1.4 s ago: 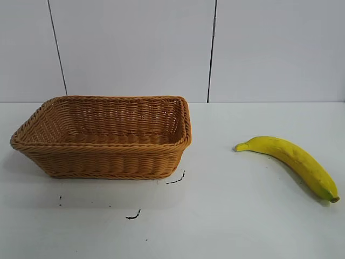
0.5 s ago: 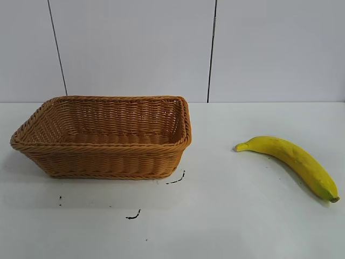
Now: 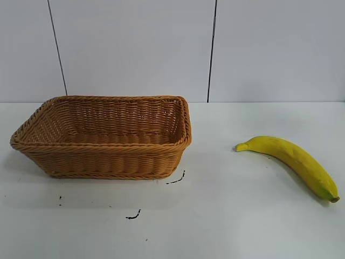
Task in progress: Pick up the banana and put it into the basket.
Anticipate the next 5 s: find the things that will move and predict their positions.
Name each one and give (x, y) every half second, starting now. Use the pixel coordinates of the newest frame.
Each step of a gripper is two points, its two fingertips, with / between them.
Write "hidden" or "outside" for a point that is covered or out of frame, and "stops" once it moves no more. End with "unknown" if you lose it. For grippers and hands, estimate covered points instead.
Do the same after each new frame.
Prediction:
yellow banana: (294, 158) (294, 158) (294, 158) (294, 158) (294, 158) (294, 158) (294, 158) (292, 142) (291, 101) (277, 82) (249, 69)
robot's right gripper: outside (332, 81)/outside (296, 88)/(322, 83) (294, 93)/(317, 85) (289, 114)/(312, 105) (282, 158)/(305, 150) (276, 166)/(298, 160) (283, 157)/(294, 154) (288, 98)/(300, 95) (284, 60)/(296, 57) (242, 77)/(253, 73)

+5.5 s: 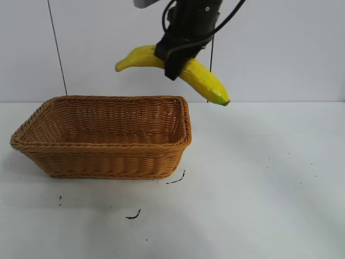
yellow banana: (177, 67) (132, 74) (119, 98) (107, 121) (102, 133) stops
robot's right gripper: (172, 76)/(180, 69) (114, 69)/(122, 60) (111, 112)/(118, 103) (108, 118)/(117, 106) (105, 111)/(120, 97) (139, 77)/(160, 72) (216, 66)/(236, 65) (285, 66)/(308, 67) (280, 60)/(302, 62) (325, 87)/outside outside

